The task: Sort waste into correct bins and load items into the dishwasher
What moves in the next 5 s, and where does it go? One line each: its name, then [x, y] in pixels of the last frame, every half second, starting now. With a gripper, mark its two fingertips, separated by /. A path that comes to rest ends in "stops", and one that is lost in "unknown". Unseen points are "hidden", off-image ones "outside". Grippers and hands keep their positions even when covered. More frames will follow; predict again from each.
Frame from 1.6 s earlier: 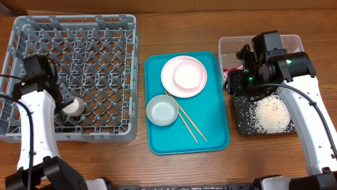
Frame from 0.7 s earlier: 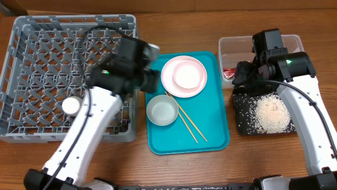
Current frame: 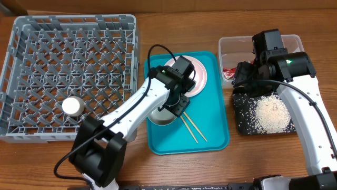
grey bowl: [162, 110] [162, 110] [162, 110] [162, 110] [164, 101] hidden hidden hidden [99, 42] [92, 47] [86, 52]
robot's left gripper: [170, 104]/[181, 111] [171, 109]/[180, 115] [173, 116]/[177, 119] [174, 119]/[175, 119] [174, 115]/[174, 115] [156, 64]/[156, 64] [109, 43]/[109, 43] [103, 39]/[103, 39] [104, 41]/[104, 41] [97, 49]/[97, 49] [90, 64]/[94, 64]

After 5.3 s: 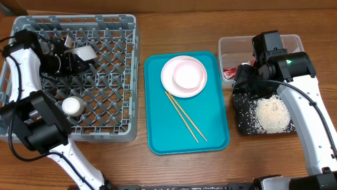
pink bowl: [188, 74] [188, 74] [188, 74] [188, 74] [188, 74] [188, 74] [172, 67] [133, 47] [118, 45] [109, 45] [101, 43]
robot's left gripper: [82, 69]/[89, 66] [71, 64]/[81, 61] [113, 58]/[129, 61] [169, 47]/[191, 64] [191, 72]/[204, 86] [192, 86]/[194, 88] [185, 76]/[185, 76] [141, 48]/[141, 48] [115, 40]/[115, 40] [111, 45]/[111, 45] [102, 47]/[102, 47]
robot's right gripper: [236, 83]/[253, 90] [235, 83]/[254, 90] [242, 86]/[262, 95] [262, 83]/[286, 102] [273, 84]/[295, 105] stops

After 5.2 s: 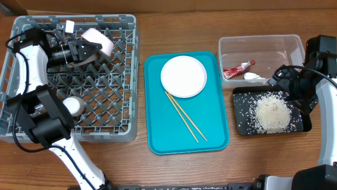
pink bowl: [98, 42] [104, 39] [112, 41] [106, 41] [100, 43] [100, 49] [103, 55] [99, 59] [99, 61] [99, 63] [100, 64]
robot's left gripper: [102, 45]/[102, 45] [108, 42]/[108, 42] [114, 48]/[114, 48] [108, 51]/[108, 51] [105, 48]/[105, 48] [102, 55]/[106, 54] [113, 54]/[121, 55] [148, 80]/[156, 83] [139, 110]/[148, 112] [136, 111]/[146, 113] [164, 71]/[177, 78]

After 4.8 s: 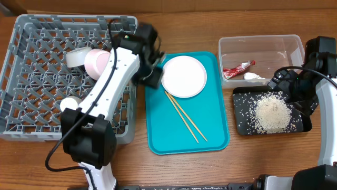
wooden chopstick: [182, 117] [182, 117] [182, 117] [181, 118] [176, 118] [170, 111] [151, 90] [127, 77] hidden hidden hidden
robot's left gripper: [148, 81]/[160, 85] [173, 85]/[187, 90] [177, 115]/[192, 111] [173, 124]/[184, 119] [178, 122]/[178, 122] [170, 118]/[170, 118] [153, 92]/[153, 92] [124, 80]/[124, 80] [125, 80]/[125, 80] [126, 83]/[126, 83] [121, 83]/[128, 83]

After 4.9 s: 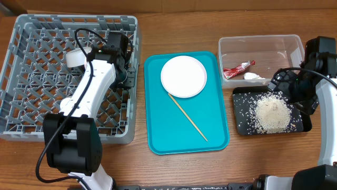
pale pink plate: [184, 77] [184, 77] [184, 77] [188, 75] [193, 74] stops
wooden chopstick: [187, 117] [187, 117] [187, 117] [186, 118] [185, 119] [164, 105] [139, 86] [124, 81] [123, 87] stops
robot's left gripper: [121, 83]/[128, 83] [125, 74]/[133, 75] [172, 97]/[184, 94] [181, 113]/[192, 111] [184, 119]/[185, 119] [179, 117]/[179, 117] [141, 81]/[141, 81] [121, 81]/[121, 81] [120, 83]/[127, 83] [133, 60]/[149, 63] [179, 67]/[194, 81]

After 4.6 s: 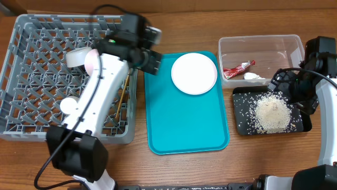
pale pink plate: [194, 73] [194, 73] [194, 73] [190, 74] [178, 71] [169, 62] [140, 50] [128, 50] [128, 58] [127, 59] [127, 70]
robot's left gripper: [144, 58]/[162, 65] [184, 72]/[198, 86] [192, 86]/[203, 98] [195, 89]/[200, 94] [196, 93]/[196, 93] [193, 71]/[193, 71] [150, 48]/[150, 48] [129, 41]/[129, 41] [131, 49]/[132, 49] [120, 53]/[129, 48] [88, 63]/[102, 59]
robot's right gripper: [271, 90]/[297, 107] [271, 89]/[297, 107] [271, 90]/[297, 107] [271, 90]/[297, 107] [271, 90]/[297, 107] [271, 90]/[297, 107] [271, 90]/[297, 107] [271, 90]/[297, 107] [271, 90]/[297, 108] [271, 90]/[297, 107] [253, 52]/[276, 65]

